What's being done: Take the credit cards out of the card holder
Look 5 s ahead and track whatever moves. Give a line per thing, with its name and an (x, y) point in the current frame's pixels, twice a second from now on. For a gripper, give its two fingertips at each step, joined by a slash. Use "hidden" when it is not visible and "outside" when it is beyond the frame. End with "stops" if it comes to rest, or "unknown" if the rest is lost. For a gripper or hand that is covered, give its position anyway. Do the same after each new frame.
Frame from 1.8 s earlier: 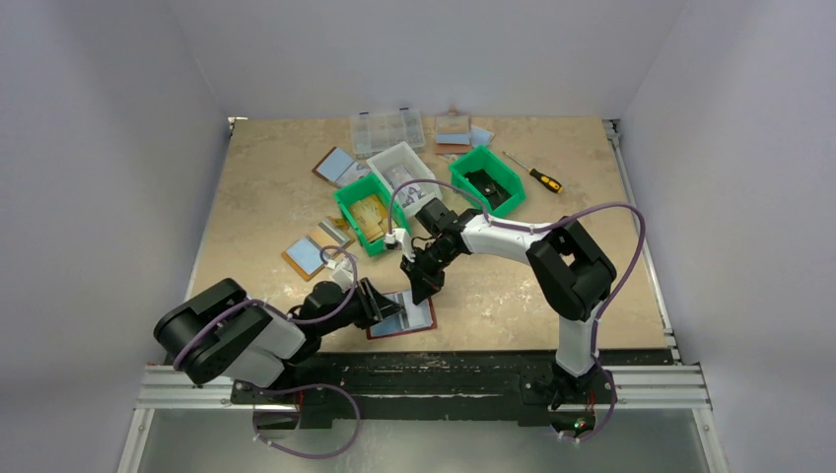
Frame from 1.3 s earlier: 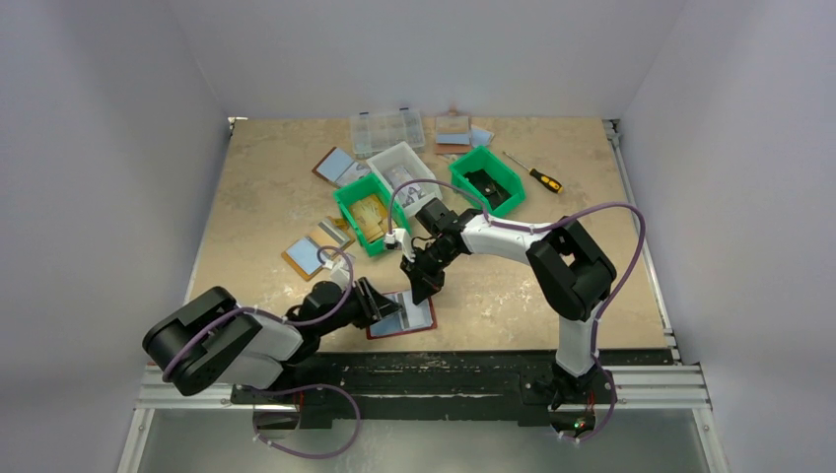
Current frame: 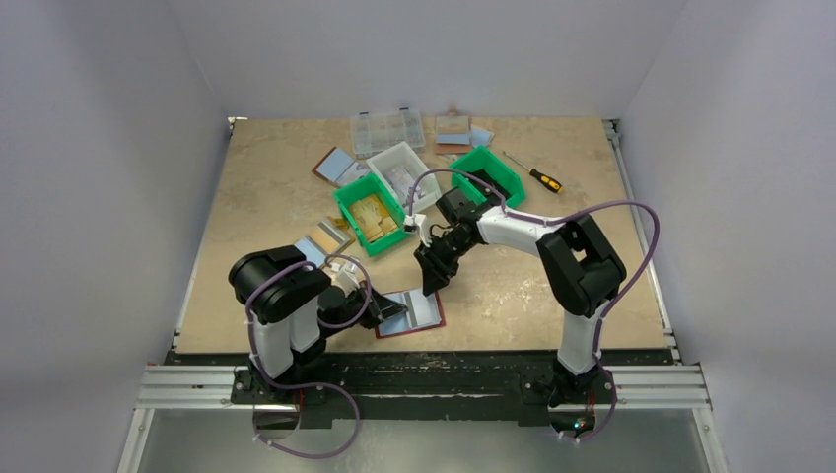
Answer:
grey credit card with black stripe: (402, 311) (402, 311) (402, 311) (402, 311) (402, 311) (401, 311) (401, 311) (400, 310) (395, 309) (387, 310) (382, 311)
left gripper: (404, 312)/(408, 307) (404, 312)/(408, 307) (405, 312)/(409, 307) (405, 311)/(409, 305) (405, 311)/(409, 304) (405, 312)/(409, 305) (403, 312)/(407, 307) (402, 311)/(406, 305) (394, 310)/(398, 304) (377, 312)/(381, 307) (368, 313)/(374, 307)

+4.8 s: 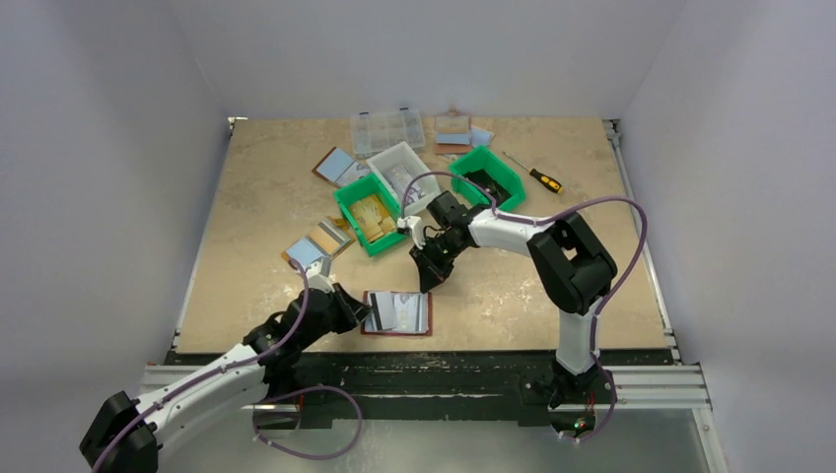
grey credit card with black stripe: (383, 311) (382, 311) (382, 311) (381, 311) (381, 311) (381, 310) (380, 310) (382, 310) (395, 296) (411, 299) (415, 298)
left gripper: (367, 314)/(371, 308) (370, 313)/(380, 304) (374, 312)/(388, 300) (372, 316)/(383, 303) (371, 319)/(382, 304) (369, 315)/(378, 303) (366, 308)/(370, 302) (368, 309)/(373, 303) (385, 298)/(391, 288) (401, 299)/(408, 289) (400, 299)/(413, 285)
right gripper: (421, 291)/(426, 290) (429, 295)/(446, 289) (437, 298)/(466, 288) (409, 305)/(418, 302) (391, 311)/(398, 309) (387, 312)/(393, 310) (388, 309)/(397, 307) (402, 298)/(429, 287) (422, 265)/(432, 294) (421, 277)/(431, 300) (424, 282)/(430, 295)

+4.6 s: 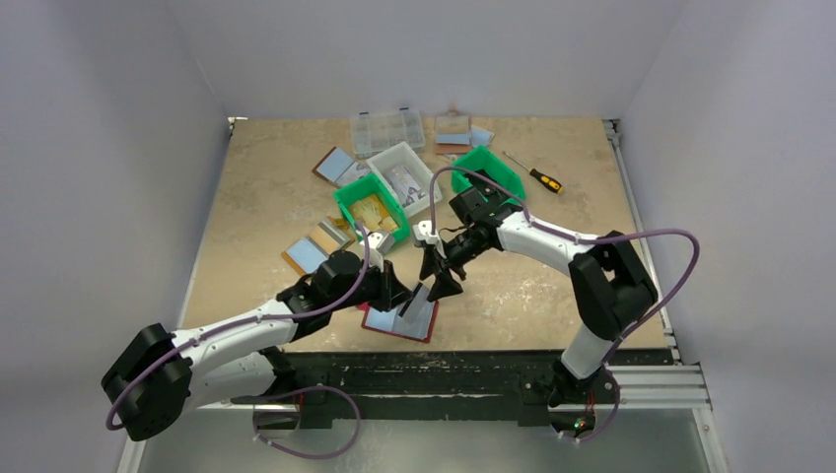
grey credit card with black stripe: (414, 301) (416, 297) (424, 247) hidden hidden hidden hidden hidden hidden hidden (404, 183)
left gripper: (405, 301)/(411, 290) (398, 299)/(413, 283) (381, 264)/(393, 244) (357, 267)/(363, 241) (350, 270)/(355, 242) (348, 267)/(352, 240) (345, 265)/(349, 238) (343, 263)/(347, 237) (343, 263)/(347, 237) (351, 269)/(359, 245) (364, 282)/(385, 261)
right gripper: (421, 278)/(430, 299) (425, 283)/(431, 293) (438, 239)/(441, 244) (429, 180)/(432, 186) (416, 166)/(418, 173) (403, 174)/(406, 180) (395, 178)/(398, 184) (392, 180)/(396, 187) (392, 182)/(396, 196) (410, 187)/(413, 211) (452, 218)/(450, 254)

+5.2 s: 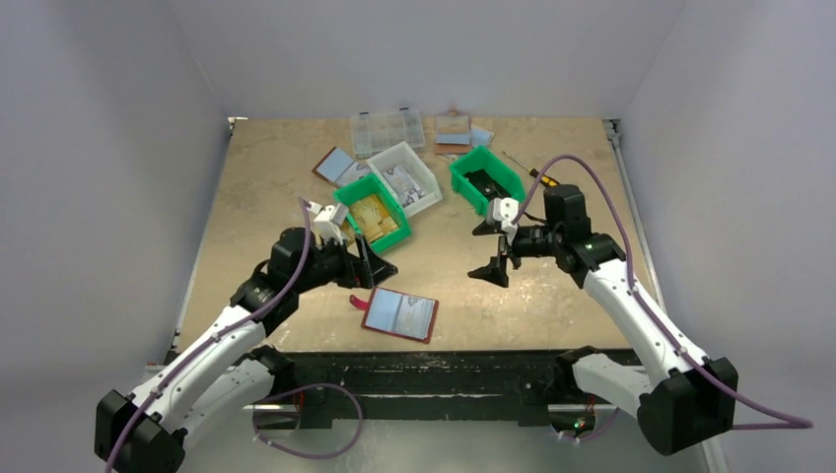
left gripper: (371, 287)/(397, 269) (393, 303)/(418, 287) (395, 305)/(420, 287) (388, 312)/(413, 293) (387, 314)/(412, 293) (392, 314)/(415, 295) (399, 319)/(422, 300) (407, 325)/(425, 305) (415, 331)/(429, 308) (421, 335)/(435, 307) (422, 339)/(436, 319)
right gripper: (473, 233)/(468, 274) (473, 240)/(469, 277) (474, 241)/(471, 277) (475, 242)/(473, 279) (475, 243)/(473, 280) (476, 243)/(473, 280) (477, 242)/(474, 280) (482, 239)/(478, 278) (487, 236)/(481, 276) stops

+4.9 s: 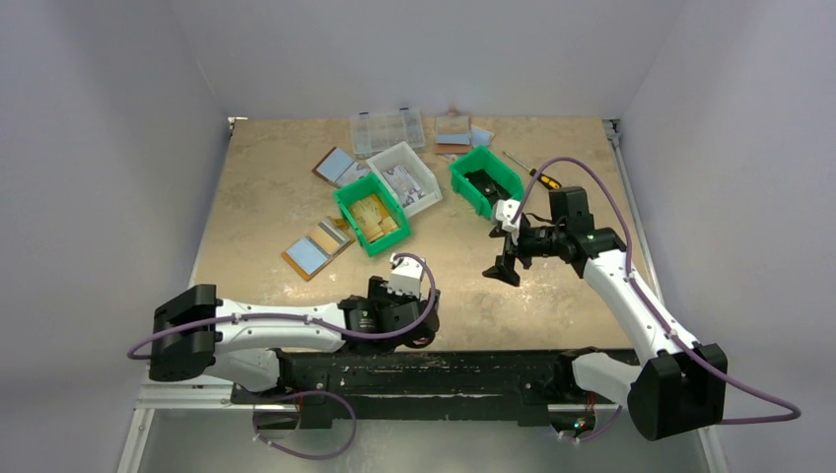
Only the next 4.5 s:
left gripper: (421, 340)/(435, 319) (431, 333)/(447, 320) (431, 333)/(444, 320) (426, 332)/(437, 319) (419, 330)/(429, 317) (411, 327)/(421, 313) (403, 323)/(412, 309) (415, 318)/(425, 304) (406, 312)/(416, 299) (393, 308)/(405, 296)
right gripper: (490, 235)/(482, 274) (489, 236)/(482, 274) (489, 236)/(482, 274) (489, 236)/(482, 274) (489, 237)/(482, 275) (487, 242)/(482, 278) (481, 251)/(476, 285) (458, 259)/(447, 289) (448, 261)/(436, 291) (438, 266)/(428, 297)

